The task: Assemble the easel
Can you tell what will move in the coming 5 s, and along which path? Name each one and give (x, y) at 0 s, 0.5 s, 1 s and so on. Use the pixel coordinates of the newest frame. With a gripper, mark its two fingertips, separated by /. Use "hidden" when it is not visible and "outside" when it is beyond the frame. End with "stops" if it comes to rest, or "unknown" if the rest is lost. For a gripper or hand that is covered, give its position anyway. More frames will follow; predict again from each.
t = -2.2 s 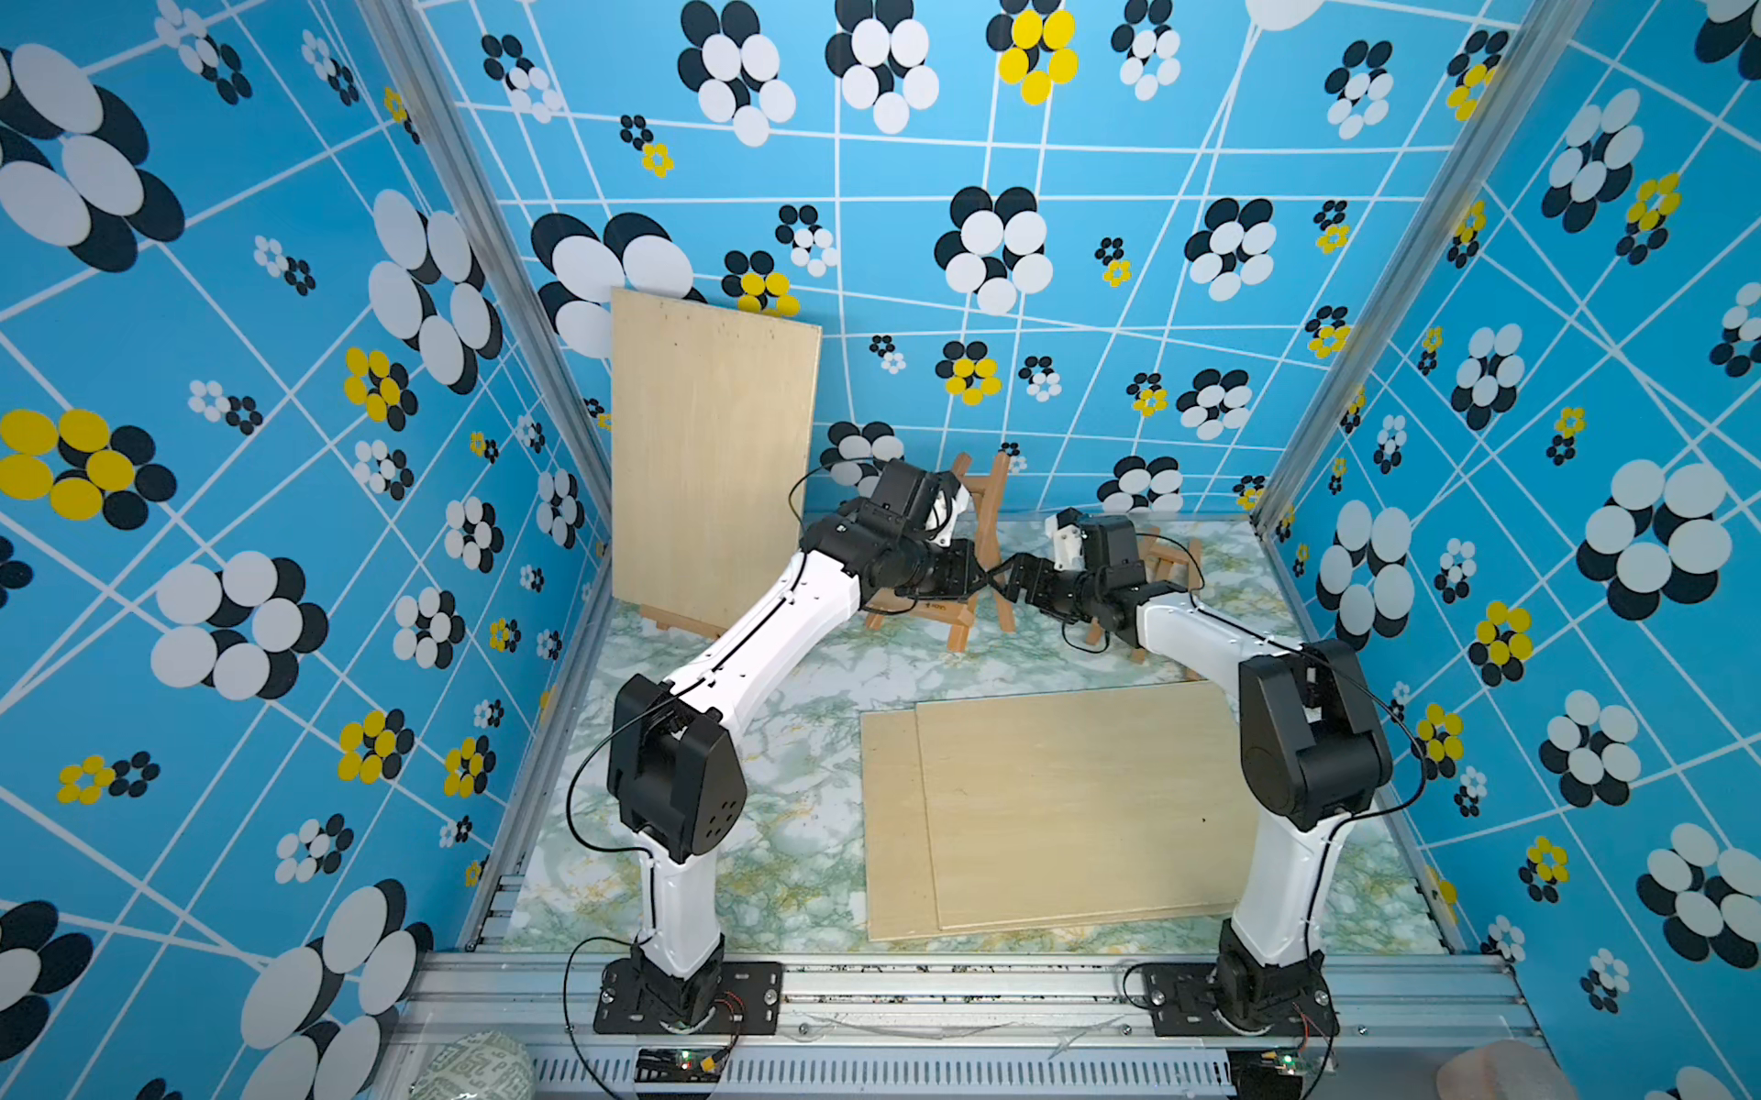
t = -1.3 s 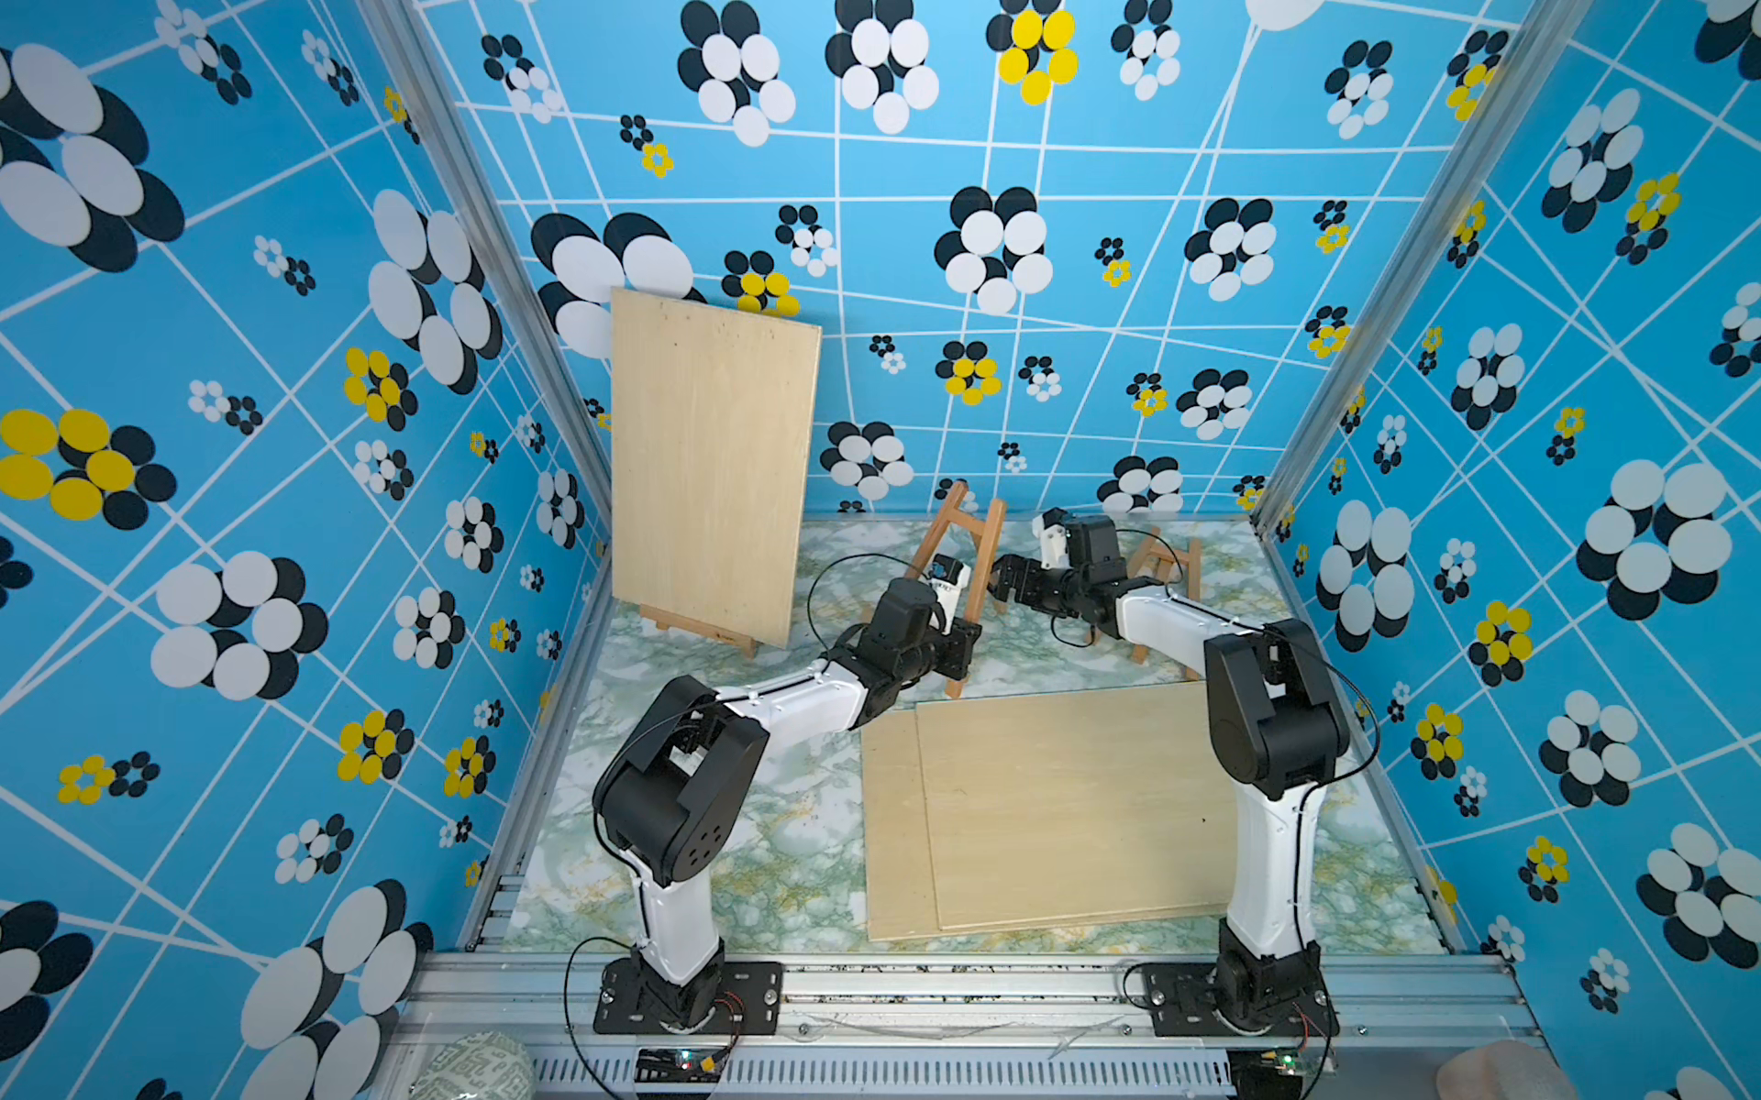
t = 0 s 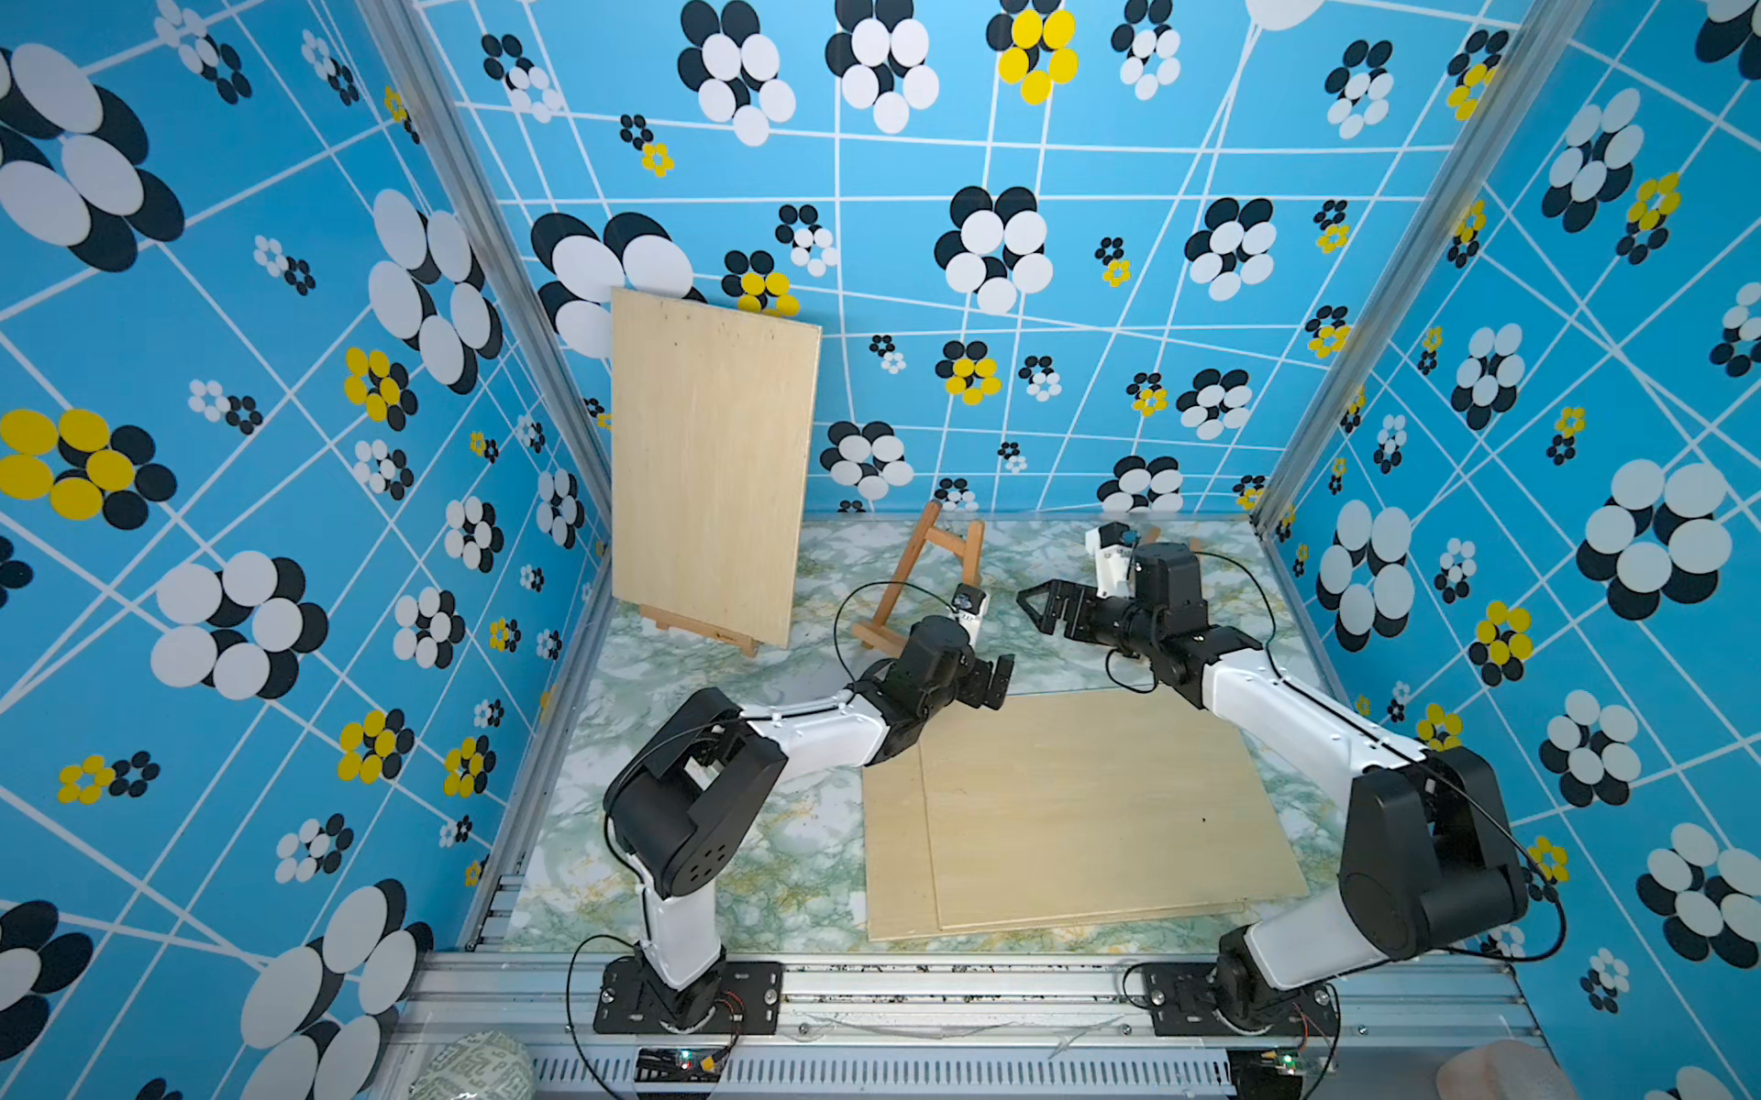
small wooden easel: (927, 605) (927, 605) (927, 605) (932, 593) (938, 577) (920, 572) (905, 572) stops
robot's left gripper: (951, 632)/(1011, 658) (871, 649)/(940, 673) (796, 689)/(863, 693) (796, 696)/(860, 697) (801, 698)/(864, 699) (799, 694)/(860, 692) (796, 703)/(857, 700) (791, 695)/(853, 694) (841, 718)/(898, 721) (882, 768)/(941, 758) (899, 790)/(959, 777)
robot's right gripper: (1021, 596)/(1068, 605) (985, 657)/(1022, 659) (955, 638)/(984, 636) (962, 628)/(981, 625) (960, 608)/(973, 605) (942, 593)/(953, 591) (931, 604)/(942, 602) (940, 621)/(966, 616) (1060, 583)/(1105, 590) (1207, 721)/(1277, 759) (1213, 738)/(1282, 775)

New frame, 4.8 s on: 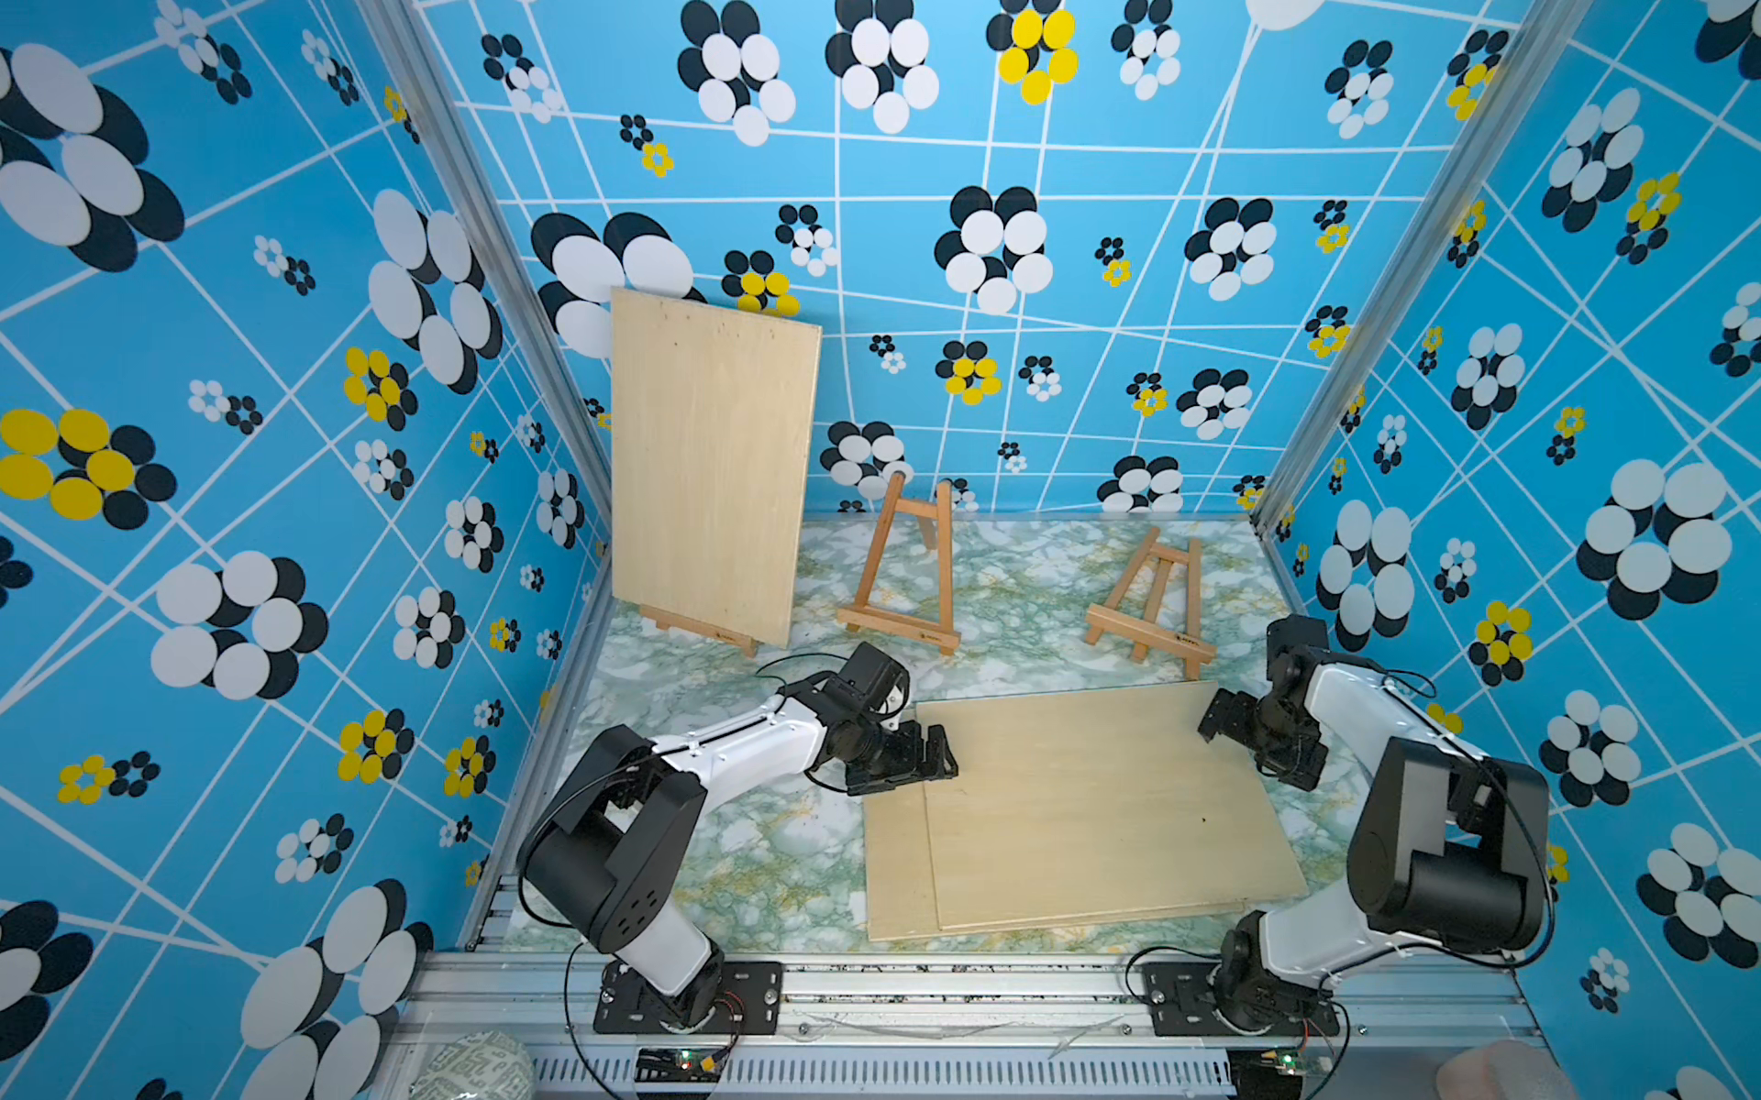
light plywood board: (1090, 800) (1090, 800) (1084, 800) (1099, 800) (1103, 798) (1103, 797) (1105, 794) (1101, 790) (1095, 783) (1082, 771) (1066, 760)
robot's left gripper: (896, 784)/(955, 771) (911, 788)/(971, 775) (918, 787)/(976, 771) (930, 777)/(984, 759) (930, 776)/(983, 758) (931, 765)/(987, 751) (932, 764)/(987, 746) (932, 762)/(985, 743) (932, 759)/(984, 733) (911, 739)/(964, 713) (897, 728)/(951, 705)
robot's right gripper: (1211, 739)/(1280, 776) (1198, 726)/(1261, 764) (1186, 718)/(1241, 760) (1161, 694)/(1200, 739) (1208, 716)/(1270, 760) (1225, 707)/(1271, 759) (1219, 683)/(1249, 737) (1210, 695)/(1250, 741) (1203, 690)/(1243, 732) (1185, 685)/(1224, 725) (1188, 673)/(1221, 716)

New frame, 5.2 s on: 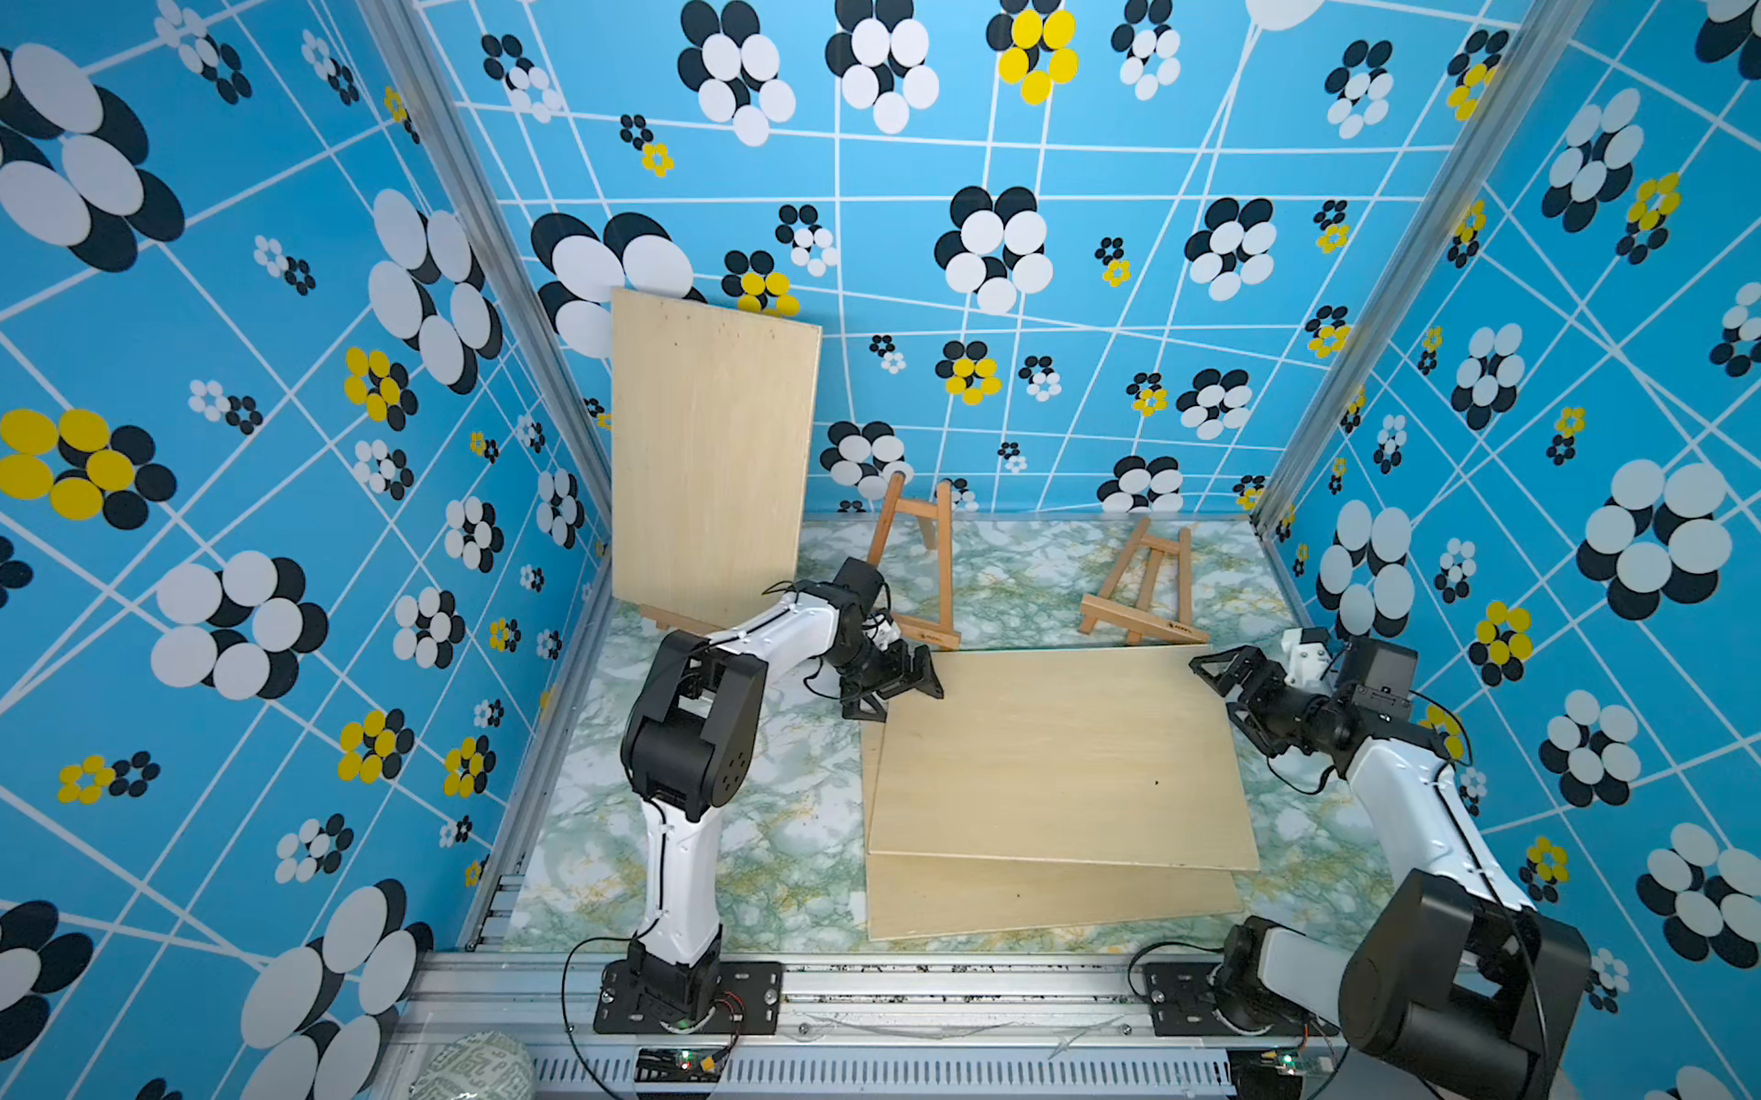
light plywood board: (1059, 756) (1046, 761) (1034, 765) (1030, 769) (1027, 772) (1044, 780) (1062, 779) (1062, 745) (1054, 728) (1029, 709) (1021, 694)
robot's left gripper: (890, 720)/(944, 698) (886, 715)/(937, 692) (893, 689)/(940, 672) (896, 693)/(943, 678) (895, 698)/(943, 682) (883, 715)/(932, 699) (869, 711)/(920, 694) (849, 722)/(897, 701) (845, 711)/(892, 691) (839, 690)/(885, 683) (875, 806)/(919, 784)
robot's right gripper: (1189, 662)/(1218, 705) (1173, 654)/(1193, 695) (1136, 719)/(1150, 760) (1139, 753)/(1149, 776) (1143, 774)/(1150, 792) (1159, 780)/(1164, 789) (1172, 771)/(1179, 778) (1162, 735)/(1170, 739) (1160, 746)/(1167, 743) (1134, 749)/(1140, 740) (1134, 729)/(1138, 724)

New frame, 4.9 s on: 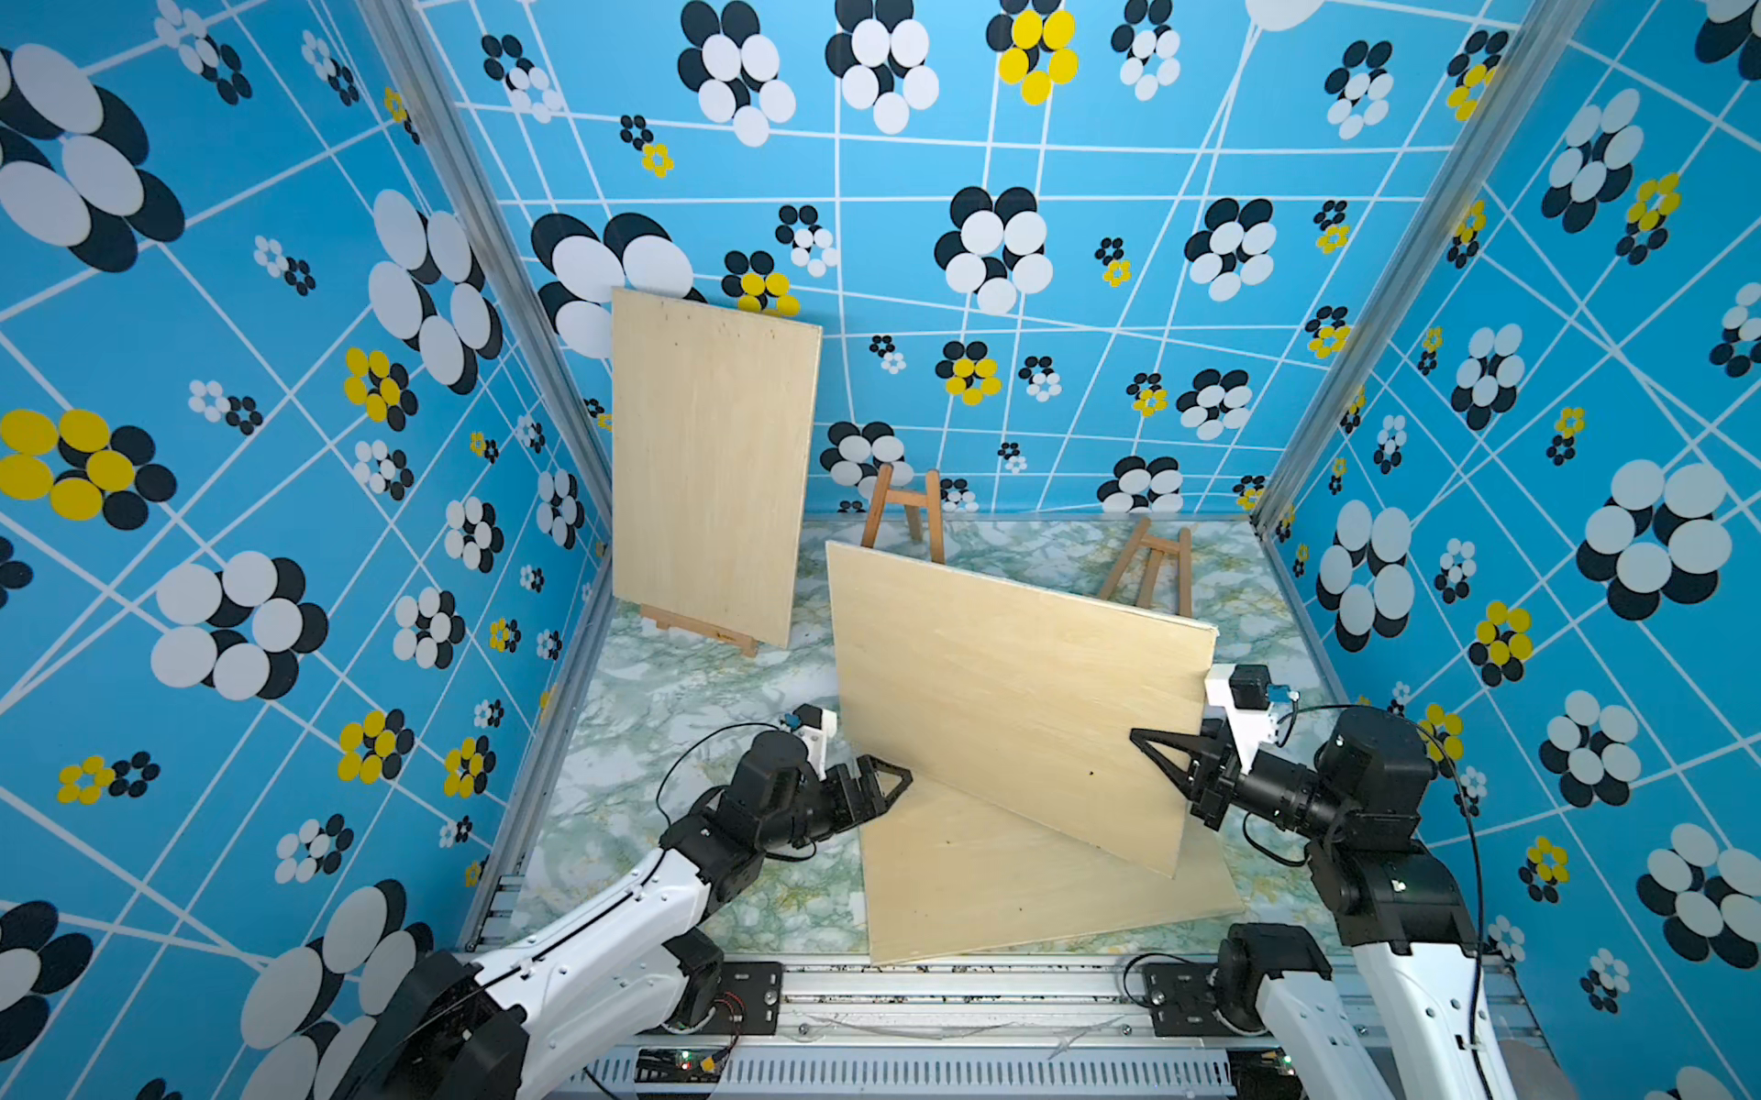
light plywood board: (1018, 696) (1035, 685) (1023, 687) (1019, 687) (1010, 686) (998, 679) (983, 677) (982, 680) (974, 687) (987, 694) (992, 681)
robot's left gripper: (865, 795)/(908, 774) (861, 747)/(904, 722) (851, 585)/(914, 623) (897, 567)/(908, 647) (942, 582)/(929, 634) (926, 575)/(918, 641) (940, 547)/(935, 609) (948, 603)/(942, 629) (931, 646)/(928, 653) (947, 652)/(944, 659) (949, 638)/(945, 647)
robot's right gripper: (1134, 731)/(1138, 725) (1137, 729)/(1139, 726) (1128, 732)/(1131, 727) (1123, 729)/(1126, 724) (1116, 728)/(1119, 723) (1106, 718)/(1109, 713) (1101, 725)/(1103, 720) (1098, 722)/(1100, 716) (1093, 727)/(1094, 721) stops

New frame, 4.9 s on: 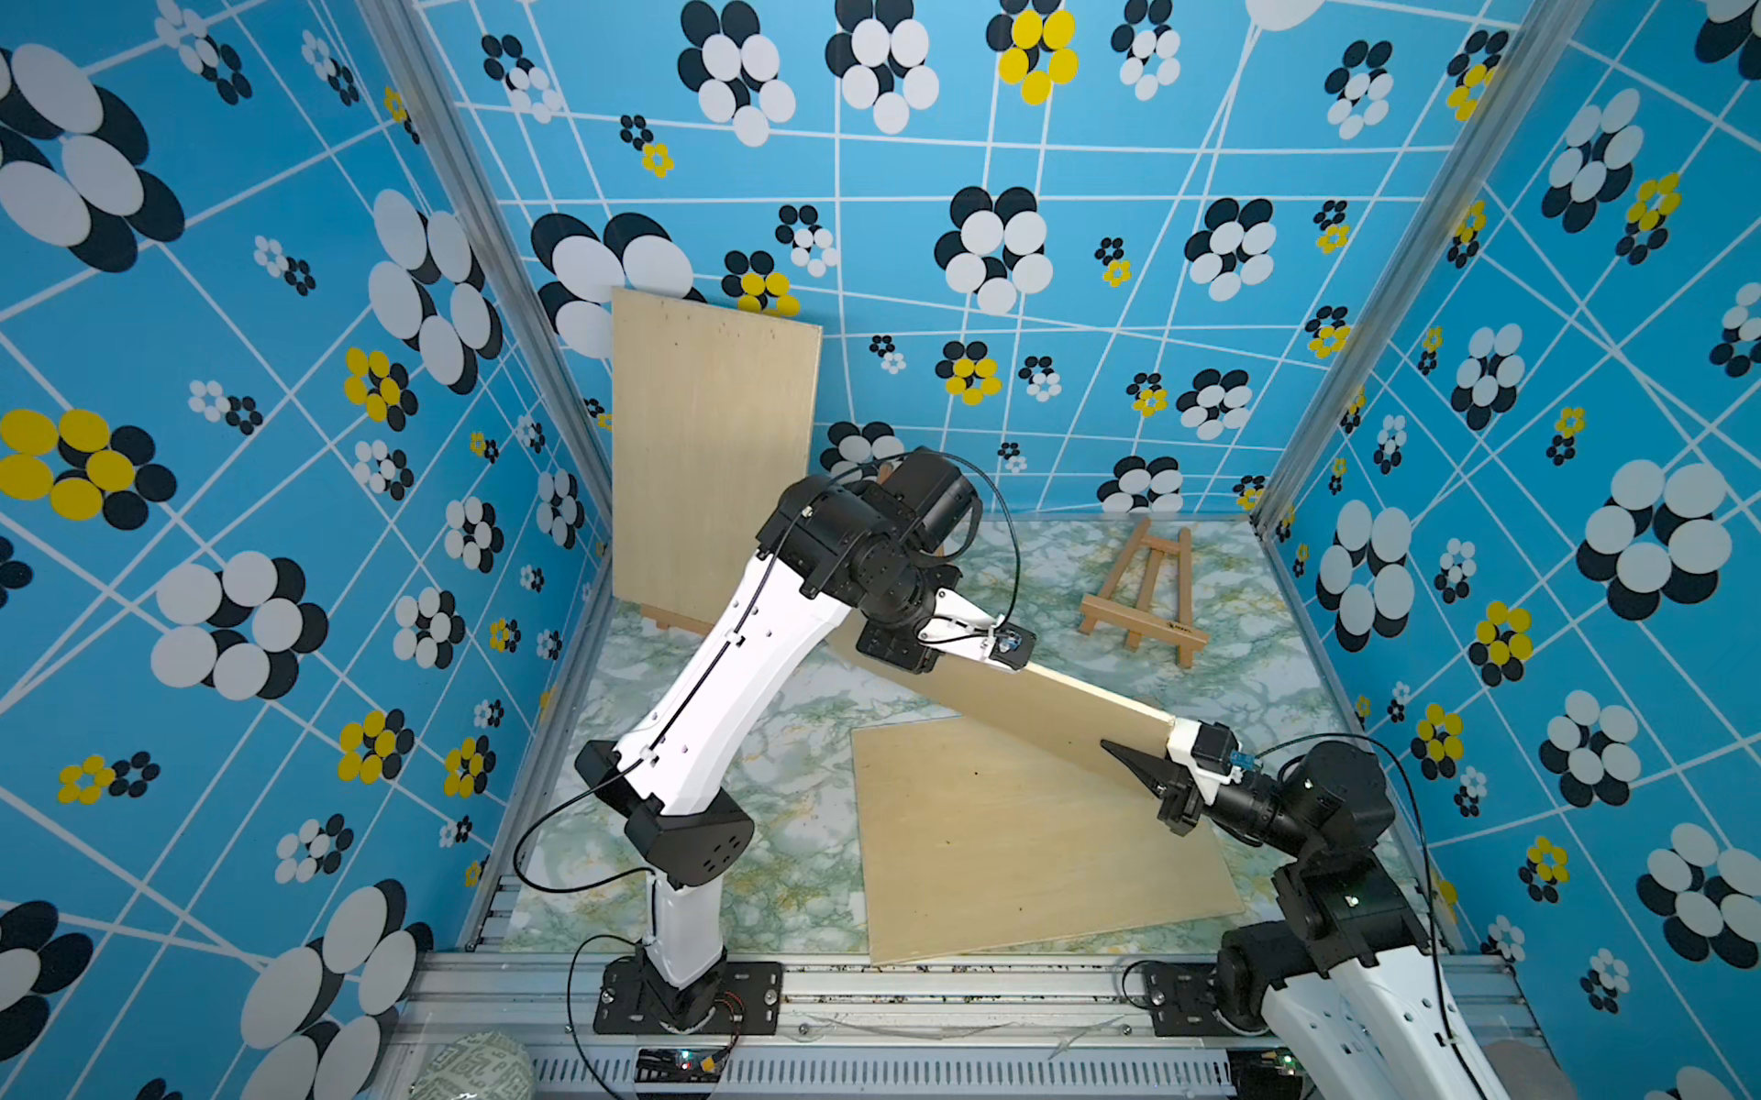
light plywood board: (993, 687) (988, 654) (975, 630) (971, 611) (969, 605) (969, 605) (969, 595) (970, 579) (980, 555) (991, 538) (991, 536)
robot's left gripper: (948, 641)/(944, 650) (959, 619)/(954, 629) (953, 595)/(948, 606) (954, 576)/(950, 587) (951, 574)/(948, 584) (950, 576)/(947, 587) (956, 560)/(951, 579) (953, 552)/(948, 571) (1022, 514)/(1015, 558) (1029, 515)/(1022, 577) (1003, 511)/(1010, 577)
robot's right gripper: (1102, 738)/(1105, 731) (1108, 722)/(1112, 715) (1095, 693)/(1099, 685) (1094, 658)/(1098, 650) (1090, 646)/(1094, 636) (1088, 645)/(1091, 635) (1087, 640)/(1090, 631) (1086, 626)/(1089, 617) (1082, 596)/(1084, 591) (1090, 579)/(1092, 576) (1089, 576)/(1091, 573)

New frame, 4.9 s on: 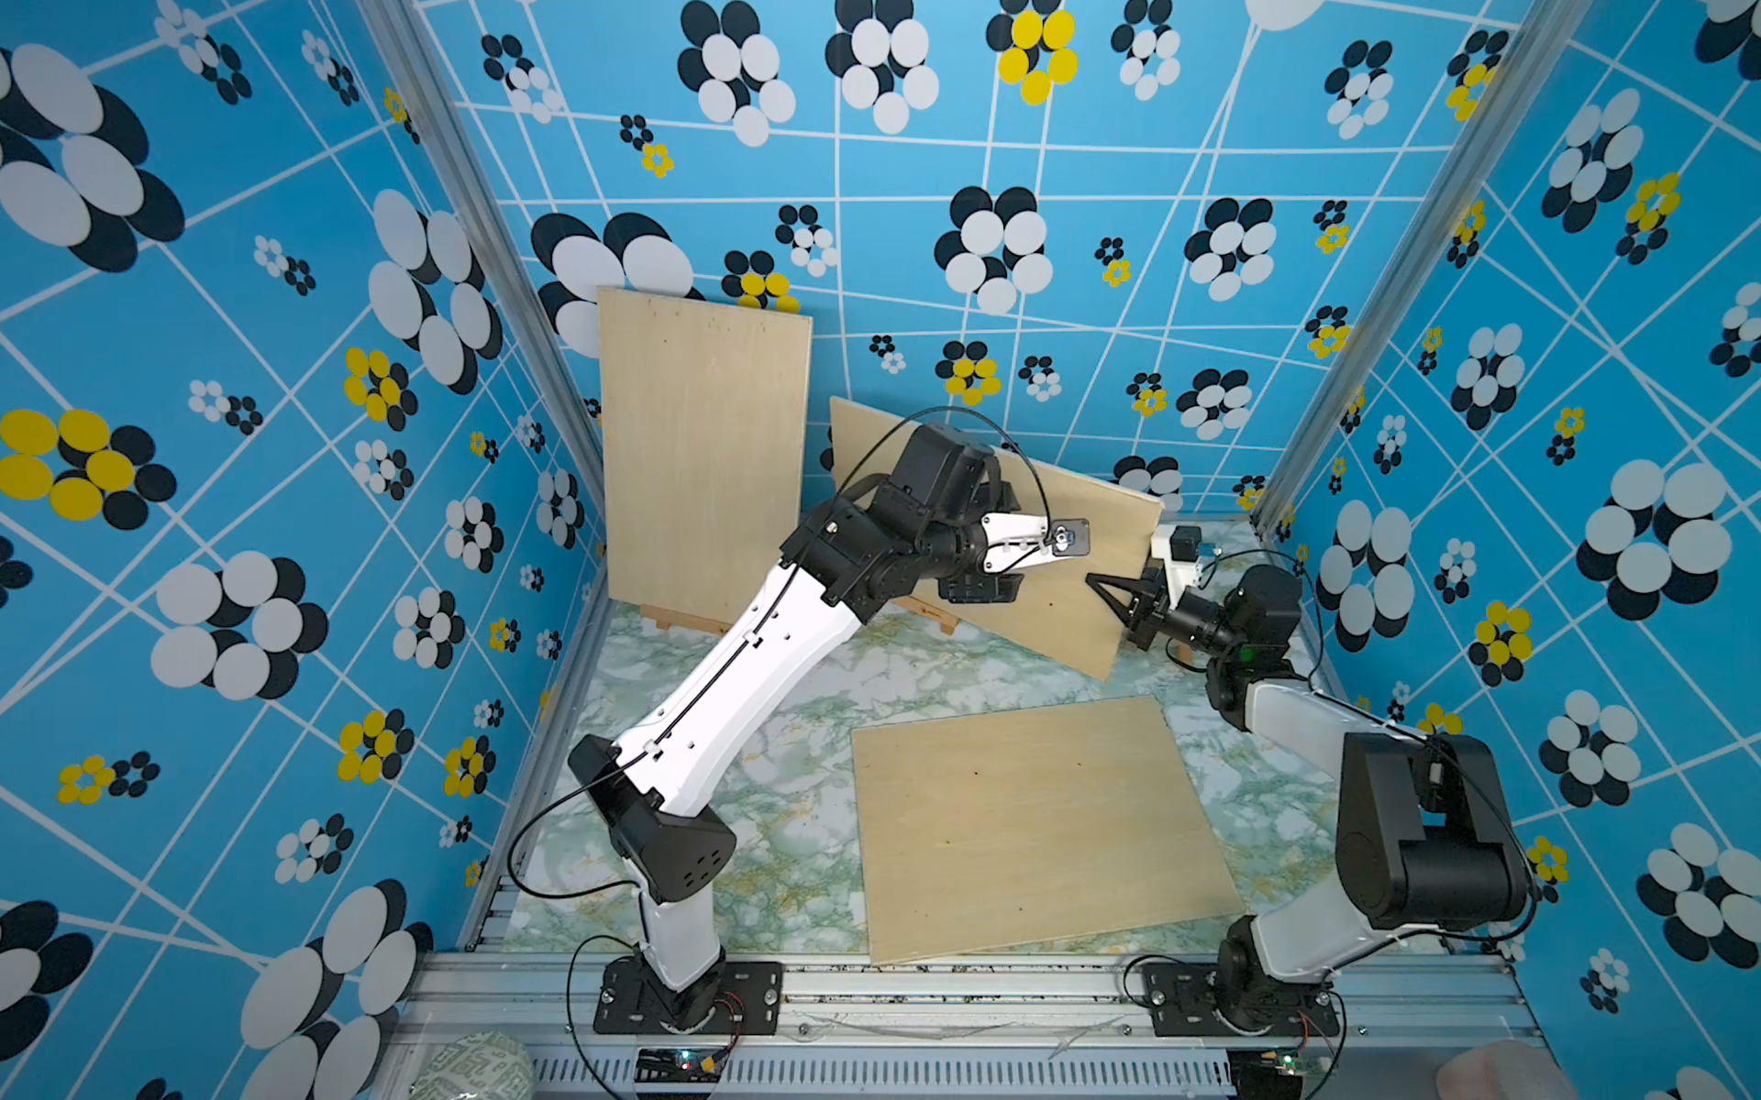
light plywood board: (993, 536) (985, 534) (977, 531) (961, 523) (948, 516) (934, 514) (921, 517) stops
robot's left gripper: (1016, 510)/(1019, 574) (980, 500)/(998, 565) (955, 503)/(980, 566) (952, 515)/(977, 577) (943, 526)/(968, 587) (930, 529)/(957, 588) (923, 537)/(952, 596) (919, 541)/(949, 601) (913, 545)/(945, 604) (913, 577)/(947, 632) (903, 625)/(944, 669)
robot's right gripper: (1090, 576)/(1092, 573) (1086, 574)/(1088, 571) (1064, 570)/(1066, 568) (1051, 562)/(1053, 561) (1029, 557)/(1031, 556) (1018, 552)/(1020, 551) (999, 557)/(1002, 555) (989, 577)/(998, 572) (996, 586)/(1015, 577) (1088, 578)/(1111, 575) (1129, 611)/(1172, 613)

